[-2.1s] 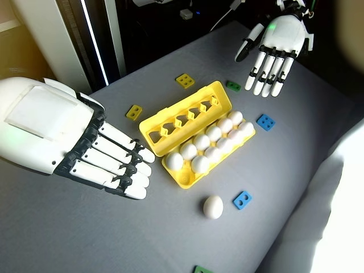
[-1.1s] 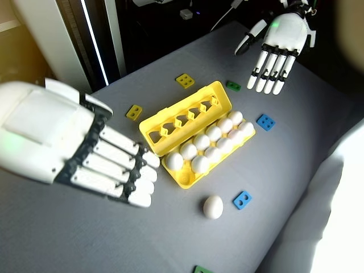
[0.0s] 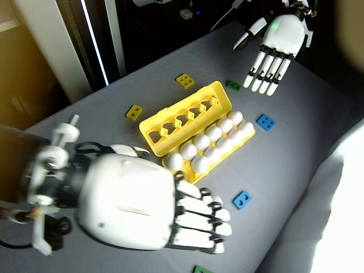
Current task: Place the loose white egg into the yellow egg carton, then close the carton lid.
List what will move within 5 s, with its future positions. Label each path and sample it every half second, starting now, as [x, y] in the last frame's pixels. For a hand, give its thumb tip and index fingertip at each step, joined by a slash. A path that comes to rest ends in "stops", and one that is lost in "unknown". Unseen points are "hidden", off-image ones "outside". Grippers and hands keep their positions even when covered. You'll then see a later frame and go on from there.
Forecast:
left robot hand: [150, 154]/[221, 203] [174, 172]/[230, 205] [199, 190]/[239, 206] [218, 204]/[246, 206] [213, 202]/[245, 200] [209, 199]/[239, 196] [208, 202]/[235, 199] [207, 205]/[230, 201] [206, 206]/[225, 204] stops
right robot hand: [234, 49]/[245, 86] [230, 47]/[238, 84] [227, 45]/[232, 82] [223, 43]/[226, 81] [222, 44]/[224, 82] stops

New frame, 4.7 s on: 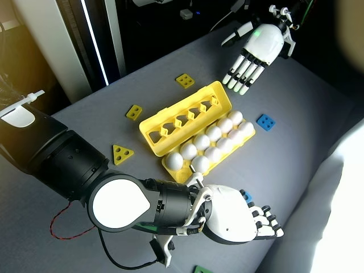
left robot hand: [206, 207]/[224, 204] [206, 207]/[224, 204] [206, 207]/[223, 205] [206, 206]/[224, 204] [216, 205]/[236, 205] [198, 184]/[217, 187] [187, 175]/[206, 180] [180, 172]/[199, 178] [178, 172]/[198, 179] [173, 169]/[204, 181] [129, 132]/[163, 152]
right robot hand: [222, 46]/[224, 83] [222, 46]/[224, 83] [222, 46]/[224, 83] [221, 46]/[223, 84] [222, 46]/[223, 84] [222, 47]/[224, 84] [222, 47]/[224, 84] [222, 47]/[224, 84] [222, 47]/[224, 84] [222, 47]/[223, 84] [214, 45]/[214, 81]

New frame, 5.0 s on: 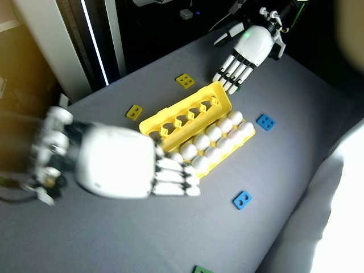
yellow egg carton lid: [185, 118] [185, 118] [185, 118] [185, 118] [196, 129] [208, 141] stops
left robot hand: [129, 132]/[163, 152] [81, 101]/[134, 137] [72, 88]/[132, 127] [74, 85]/[136, 128] [75, 86]/[137, 130] [75, 88]/[138, 131] [75, 87]/[139, 130] [76, 84]/[140, 129] [75, 84]/[139, 127] [73, 85]/[139, 126] [71, 86]/[138, 124]
right robot hand: [214, 45]/[214, 81] [208, 46]/[207, 83] [204, 47]/[203, 83] [200, 48]/[199, 84] [205, 52]/[208, 90] [212, 57]/[219, 97] [221, 49]/[228, 88] [229, 40]/[237, 76] [230, 35]/[238, 71] [228, 31]/[237, 68] [227, 28]/[236, 65]

